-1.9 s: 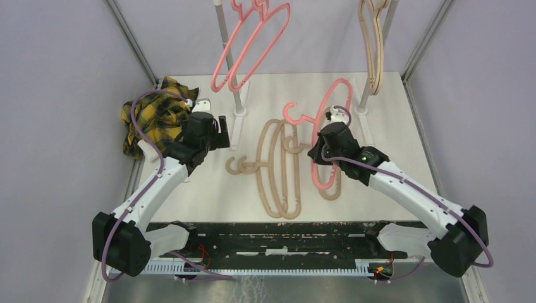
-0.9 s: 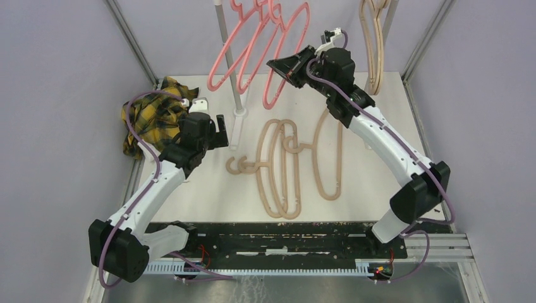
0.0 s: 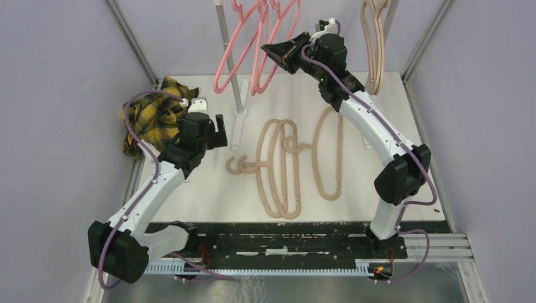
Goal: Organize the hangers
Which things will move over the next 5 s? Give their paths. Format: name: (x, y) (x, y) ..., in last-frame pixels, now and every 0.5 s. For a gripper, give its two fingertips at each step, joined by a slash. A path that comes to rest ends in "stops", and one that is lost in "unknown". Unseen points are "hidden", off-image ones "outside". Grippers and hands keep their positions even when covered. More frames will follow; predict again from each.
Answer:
pink hanger: (276, 42) (261, 43) (245, 44) (242, 44) stops
pink hanger: (262, 43) (252, 43) (240, 43) (237, 44) stops
beige hanger: (323, 151) (323, 151) (323, 151) (323, 151) (323, 151) (323, 151) (323, 151) (321, 151) (324, 151) (301, 104) (284, 56)
robot's right gripper: (265, 50)/(265, 50) (248, 52)/(248, 52) (231, 54)/(231, 54) (228, 58)/(231, 63) (245, 75)/(258, 84) (291, 143)/(308, 143) (310, 167)/(327, 164) (310, 162)/(321, 161) (316, 163)/(316, 163) (293, 113)/(293, 113) (272, 51)/(272, 51)

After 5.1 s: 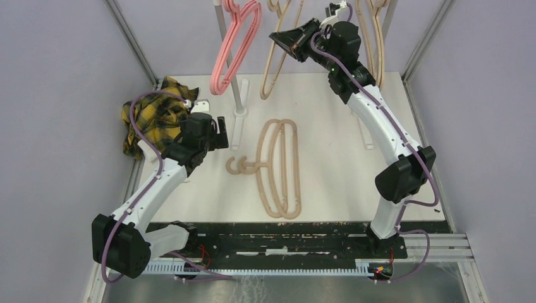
beige hanger: (281, 168) (281, 168) (281, 168) (281, 168) (281, 168) (280, 168) (280, 165) (283, 163) (284, 163) (292, 144) (300, 117)
robot's right gripper: (273, 38)/(273, 38) (272, 36)/(272, 36) (269, 38)/(273, 46) (289, 64)/(304, 75) (294, 141)/(315, 141) (271, 180)/(284, 173) (270, 180)/(281, 175) (270, 183)/(281, 178) (278, 181)/(281, 179) (297, 156)/(299, 156) (295, 130)/(298, 131)

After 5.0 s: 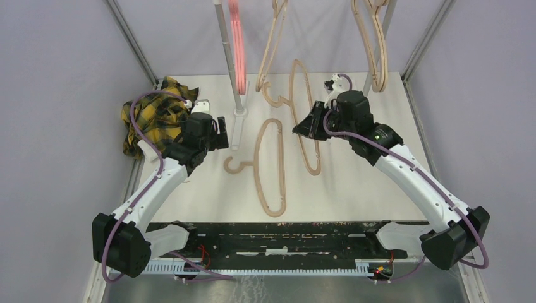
beige hanger: (301, 115) (297, 105) (315, 67) (304, 47) (299, 39) (293, 44) (276, 46) stops
robot's right gripper: (295, 129)/(297, 130) (292, 122)/(294, 122) (305, 88)/(308, 89) (294, 52)/(296, 55) (294, 34)/(295, 36) (287, 44)/(288, 46) (266, 48)/(268, 51) (268, 64)/(281, 76) (290, 88)/(309, 94) (273, 180)/(292, 172) (256, 191)/(273, 182)

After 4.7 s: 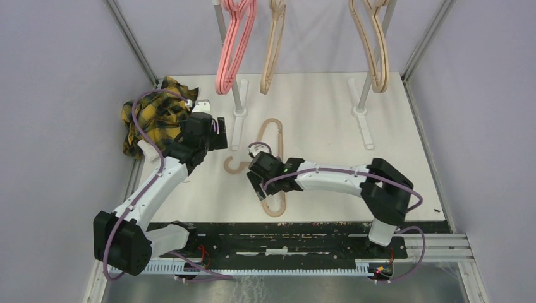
beige hanger: (265, 167) (265, 167) (278, 168) (296, 166) (305, 150) (312, 139) (317, 123) (317, 97) (309, 60) (306, 42) (309, 41)
robot's right gripper: (261, 192)/(279, 182) (250, 188)/(266, 179) (259, 181)/(261, 180) (292, 182)/(293, 182) (299, 169)/(300, 169) (310, 154)/(311, 154) (316, 143)/(317, 143) (316, 107)/(317, 107) (305, 48)/(306, 49) (304, 33)/(304, 34) (307, 40)/(307, 41)

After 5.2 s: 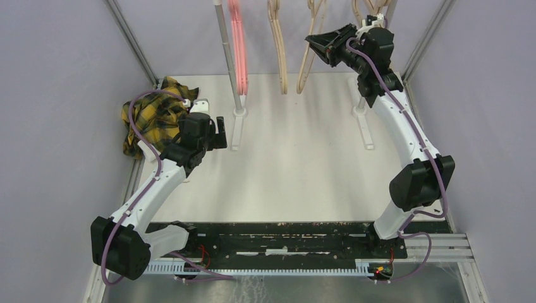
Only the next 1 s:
beige hanger: (312, 41) (300, 43) (305, 44)
robot's right gripper: (308, 38)/(309, 42) (320, 52)/(334, 65) (332, 139)/(355, 140)

